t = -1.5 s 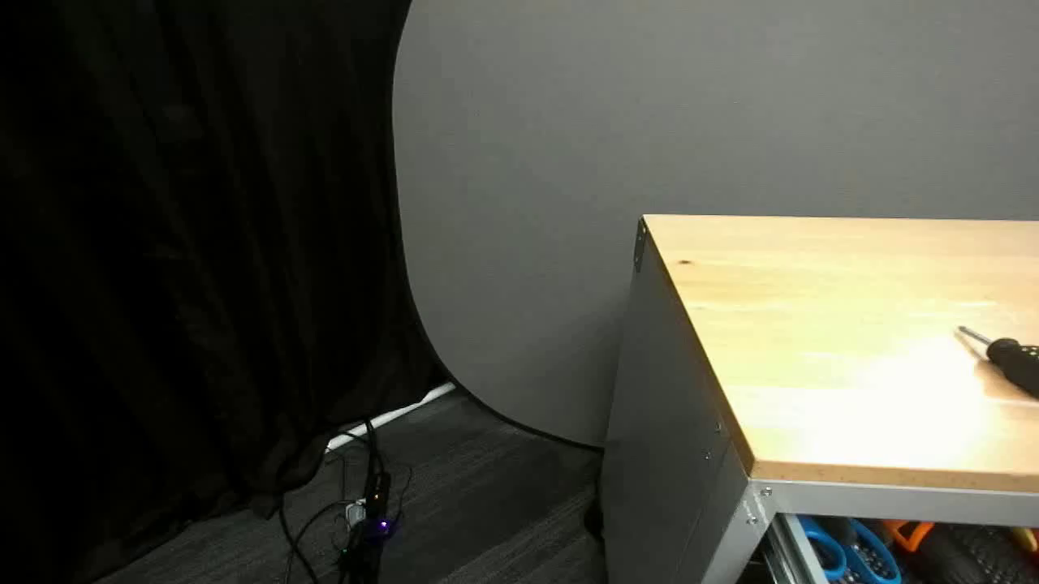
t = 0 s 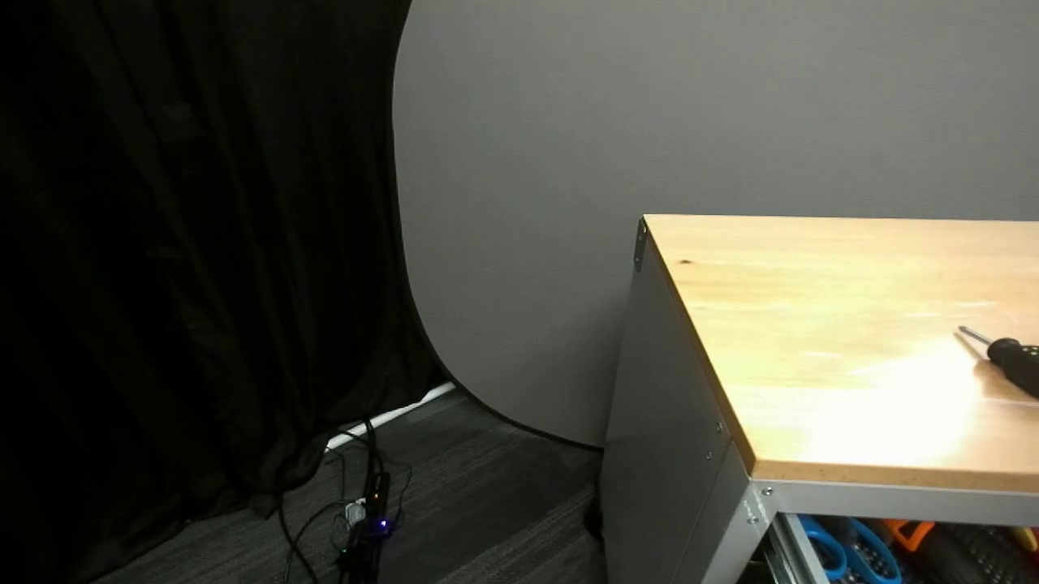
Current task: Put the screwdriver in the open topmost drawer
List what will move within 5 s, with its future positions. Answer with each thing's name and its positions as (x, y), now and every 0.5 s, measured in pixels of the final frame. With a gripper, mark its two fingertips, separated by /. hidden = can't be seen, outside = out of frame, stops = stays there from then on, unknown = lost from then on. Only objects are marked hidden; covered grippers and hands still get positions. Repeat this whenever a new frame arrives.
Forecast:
black-handled screwdriver: (1015, 360) (1015, 360) (1015, 360) (1016, 359) (992, 337) (1023, 327) hidden hidden hidden hidden hidden
black robot gripper: outside outside outside (987, 393)/(1028, 352) (994, 364)/(1016, 332) (1033, 350)/(1037, 322) outside outside outside outside outside

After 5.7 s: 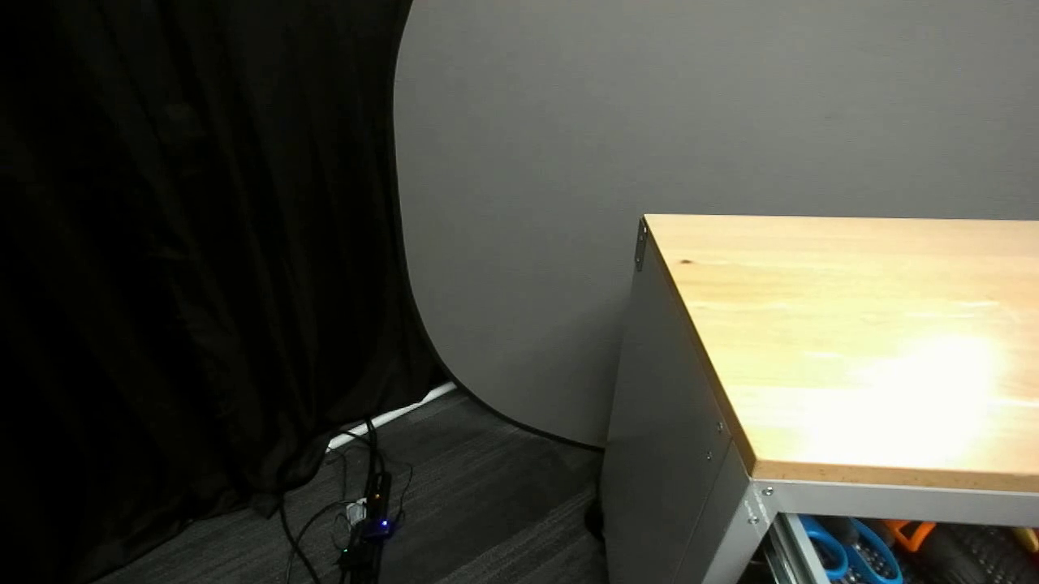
metal tool drawer: (925, 561) (925, 561) (925, 561) (925, 561) (925, 561) (925, 560) (922, 556) (918, 553) (915, 549) (909, 544) (906, 542)

